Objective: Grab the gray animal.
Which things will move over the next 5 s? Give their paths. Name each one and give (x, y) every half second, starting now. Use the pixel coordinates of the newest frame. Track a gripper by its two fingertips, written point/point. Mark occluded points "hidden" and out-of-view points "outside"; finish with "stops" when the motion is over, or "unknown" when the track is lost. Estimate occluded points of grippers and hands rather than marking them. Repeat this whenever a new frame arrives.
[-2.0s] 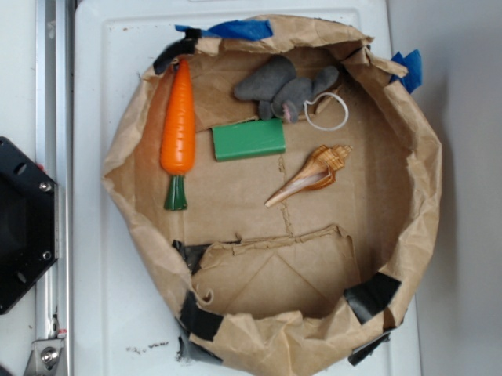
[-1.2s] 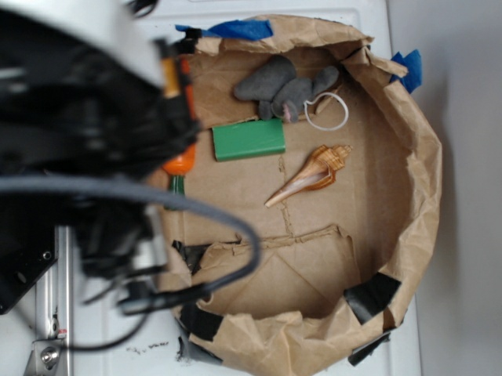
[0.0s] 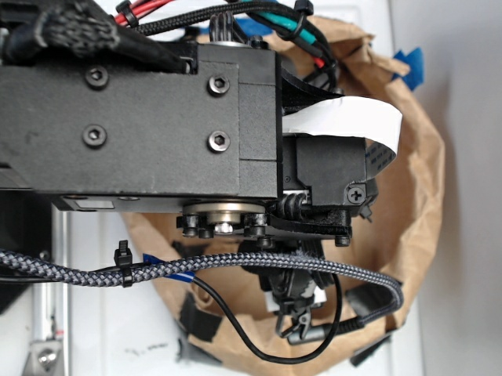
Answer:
black robot gripper: (292, 215)/(298, 133) (281, 183)/(290, 107) (293, 163)/(304, 93) (307, 150)/(319, 85) (304, 150)/(316, 85) (302, 150)/(313, 85) (296, 139)/(309, 75) (301, 136)/(313, 72) (307, 135)/(315, 70) (308, 132)/(315, 71) (308, 126)/(313, 74)

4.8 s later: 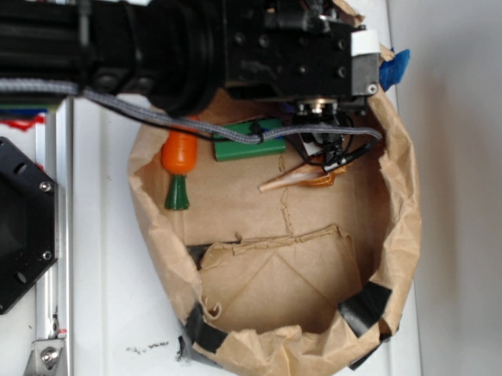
green block: (249, 139) (249, 140) (249, 140) (248, 143) (244, 152) (242, 159) stops
brown spiral seashell: (315, 170) (318, 172) (319, 173) (319, 175) (320, 175) stops
black robot gripper: (309, 130)/(314, 72) (307, 121)/(312, 78) (306, 121)/(309, 81) (300, 123)/(304, 84) (281, 133)/(288, 83) (264, 143)/(274, 80) (270, 146)/(281, 79) (277, 139)/(289, 74) (281, 127)/(293, 66) (284, 123)/(297, 63) (295, 126)/(307, 70)

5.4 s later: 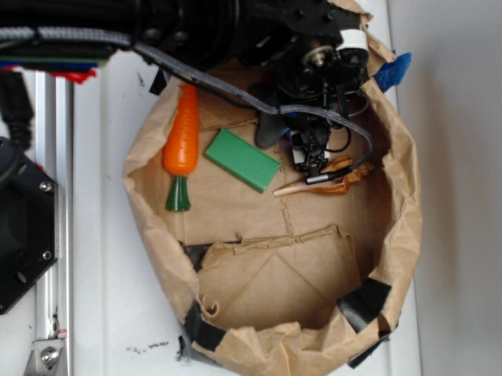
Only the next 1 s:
gray plush animal: (298, 107) (296, 109) (289, 130)
black robot gripper: (306, 127)/(315, 80) (304, 123)/(311, 92) (299, 144)/(305, 113)

